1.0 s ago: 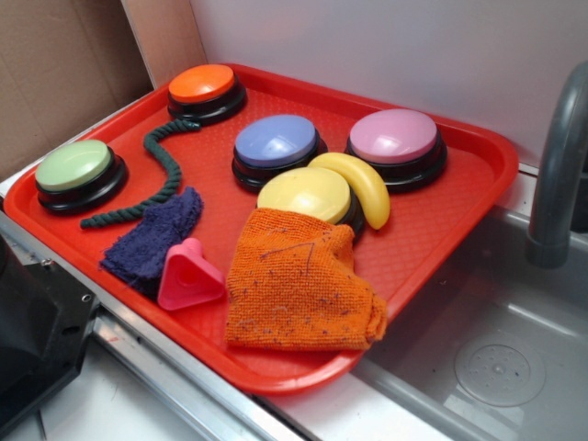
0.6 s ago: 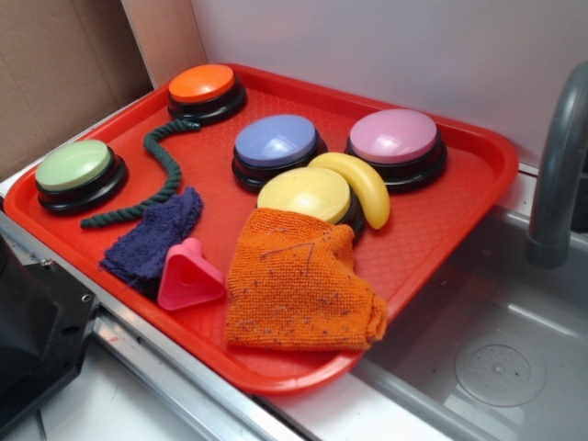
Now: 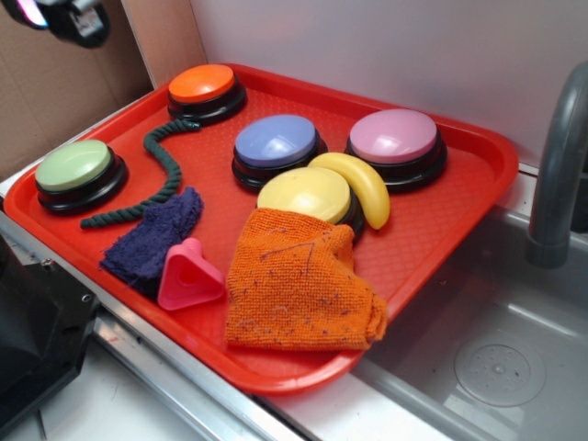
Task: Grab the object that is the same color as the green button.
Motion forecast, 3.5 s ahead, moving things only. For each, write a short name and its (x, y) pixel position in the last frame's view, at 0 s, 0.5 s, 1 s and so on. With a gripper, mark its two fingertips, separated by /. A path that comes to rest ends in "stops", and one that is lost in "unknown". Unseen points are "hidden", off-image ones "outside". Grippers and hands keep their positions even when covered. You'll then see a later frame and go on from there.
dark green rope: (169, 180) (169, 180) (169, 180) (167, 182) (166, 183) (164, 180) (159, 167) (175, 121)
robot's right gripper: (54, 30)/(95, 44) (98, 71)/(142, 82) (126, 122)/(171, 130) (141, 147)/(186, 153) (158, 148)/(189, 152) (164, 148)/(181, 151) (165, 103)/(180, 106) (177, 53)/(192, 56)

